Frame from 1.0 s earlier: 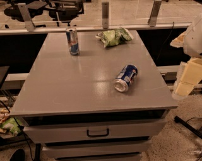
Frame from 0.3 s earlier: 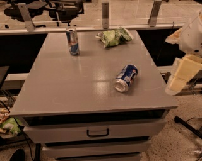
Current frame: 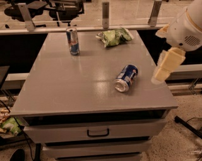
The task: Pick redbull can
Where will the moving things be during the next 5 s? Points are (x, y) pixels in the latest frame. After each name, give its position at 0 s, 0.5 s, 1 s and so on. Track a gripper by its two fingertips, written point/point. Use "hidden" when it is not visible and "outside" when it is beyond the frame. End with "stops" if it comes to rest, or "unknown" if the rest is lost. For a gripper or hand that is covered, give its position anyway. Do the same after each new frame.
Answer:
robot gripper: (156, 82)/(157, 34) (138, 69)/(146, 29) (122, 60)/(132, 26) (106, 53)/(118, 23) (91, 46)/(104, 21) (82, 42)/(95, 19) (74, 40)/(86, 18) (68, 40)/(78, 20) (64, 41)/(73, 22) (66, 43)/(71, 29) (66, 39)/(69, 28)

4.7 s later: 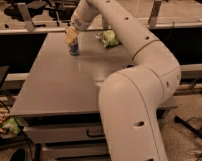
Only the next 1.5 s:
Red Bull can: (72, 42) (71, 36) (69, 30) (68, 27)
robot gripper: (67, 43)/(70, 31) (66, 37)/(69, 26) (65, 32)/(67, 21) (64, 28)/(67, 18)

